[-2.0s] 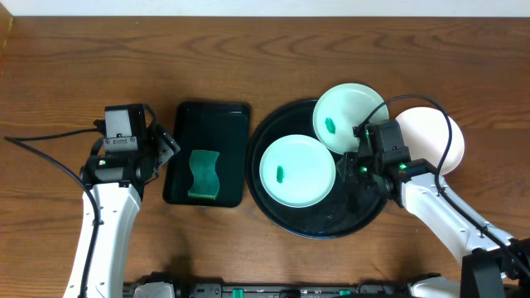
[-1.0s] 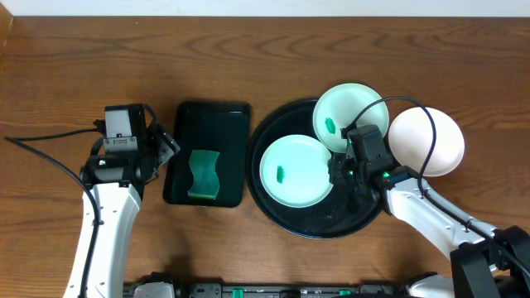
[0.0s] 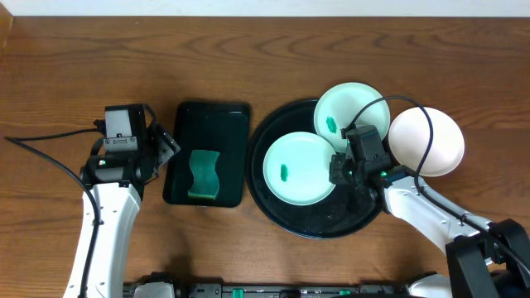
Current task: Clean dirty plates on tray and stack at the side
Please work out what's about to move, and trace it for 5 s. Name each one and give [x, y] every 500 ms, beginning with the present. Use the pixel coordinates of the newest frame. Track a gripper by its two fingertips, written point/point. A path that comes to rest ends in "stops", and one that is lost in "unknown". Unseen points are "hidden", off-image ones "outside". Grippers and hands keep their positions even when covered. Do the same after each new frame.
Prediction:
green sponge: [204, 175] [204, 175] [204, 175] [204, 175] [204, 175] [204, 175] [204, 175] [206, 175] [207, 175] [203, 155] [201, 147]
robot's left gripper: [136, 161]/[164, 140] [135, 158]/[164, 137] [171, 160]/[193, 153] [192, 179]/[212, 176] [195, 172]/[215, 169] [190, 170]/[210, 168] [192, 172]/[212, 170] [196, 175]/[211, 174] [207, 176]/[209, 176] [199, 147]/[202, 147] [198, 146]/[200, 146]

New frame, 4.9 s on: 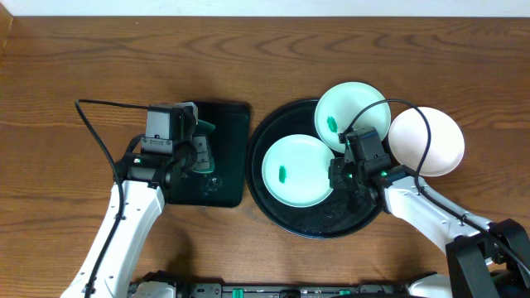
green sponge: [201, 147] [201, 147] [202, 144] [202, 141] [200, 139] [203, 147] [204, 151] [204, 151] [204, 151] [203, 150] [200, 137]
robot's left gripper: [198, 146]/[200, 146] [198, 147]/[201, 147] [198, 147]/[201, 147] [197, 139]/[200, 139] [197, 138]/[200, 138] [200, 147]/[203, 146] [201, 151]/[203, 150] [201, 148]/[204, 148] [201, 154]/[203, 153] [200, 153]/[203, 153] [199, 132]/[202, 132]
robot's right gripper: [330, 169]/[336, 169] [333, 169]/[335, 169] [334, 169]/[334, 169] [328, 168]/[340, 168] [317, 168]/[352, 169] [317, 168]/[352, 169] [317, 168]/[352, 169] [317, 168]/[352, 169] [323, 174]/[342, 173] [334, 171]/[337, 171] [336, 169]/[336, 169]

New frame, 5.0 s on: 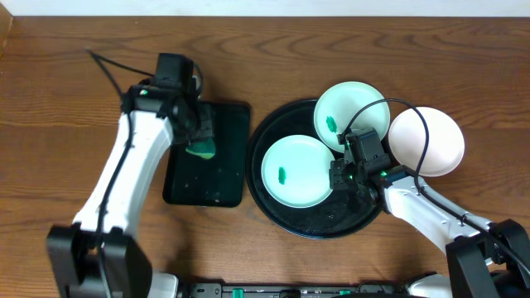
green sponge: [200, 136] [233, 144] [258, 151] [269, 155] [277, 157] [279, 161] [281, 163] [285, 164] [292, 168] [298, 163] [287, 165]
robot's left gripper: [200, 132]/[203, 132] [231, 139]/[234, 139] [258, 145]/[261, 146] [269, 150]/[272, 150] [272, 155]/[275, 155] [276, 160]/[279, 160] [277, 163]/[280, 163] [283, 164]/[285, 164] [296, 168]/[298, 168] [297, 160]/[299, 160] [286, 164]/[289, 164]

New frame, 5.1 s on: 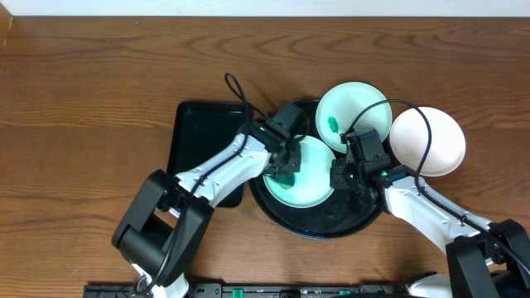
green sponge: [285, 166] [277, 162] [281, 164] [295, 166] [297, 164] [287, 169] [287, 173] [299, 169] [287, 162] [282, 170] [293, 176]
robot's left gripper: [283, 163]/[285, 163] [274, 161]/[276, 161] [280, 164]/[283, 163] [299, 165]/[302, 164] [306, 160]/[308, 160] [278, 169]/[281, 169] [287, 172]/[290, 172] [303, 168]/[305, 168] [284, 160]/[287, 160] [281, 172]/[284, 172] [298, 175]/[301, 175]

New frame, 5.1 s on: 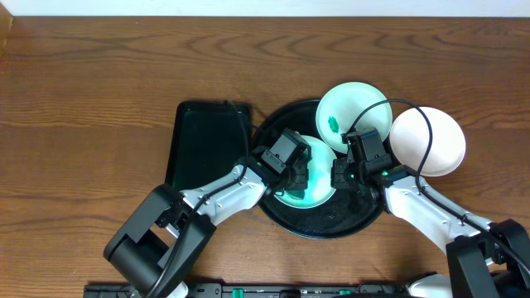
green sponge: [296, 177] [294, 176] [292, 175] [297, 172] [289, 154] [239, 146] [207, 163] [204, 174] stops
robot's left gripper: [300, 175]/[302, 175] [300, 168]/[302, 168] [287, 171]/[289, 171] [308, 177]/[310, 177] [293, 147]/[296, 147] [232, 146]/[234, 145] [206, 163]/[208, 162] [198, 174]/[212, 170] [173, 127]/[196, 120] [144, 128]/[177, 114] [143, 128]/[176, 114]

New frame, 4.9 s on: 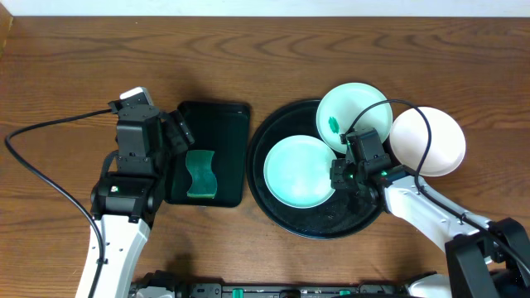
mint green plate: [301, 172] [301, 173] [305, 172] [308, 172] [308, 172] [302, 164] [291, 151] [261, 136] [231, 121] [208, 107] [197, 94]
robot's right gripper: [335, 170]/[337, 170] [335, 170]/[335, 170] [341, 168]/[341, 168] [344, 167]/[344, 167] [344, 167]/[344, 167] [340, 158]/[340, 158] [333, 144]/[333, 144] [298, 122]/[298, 122] [261, 115]/[261, 115] [247, 98]/[247, 98] [235, 82]/[235, 82]

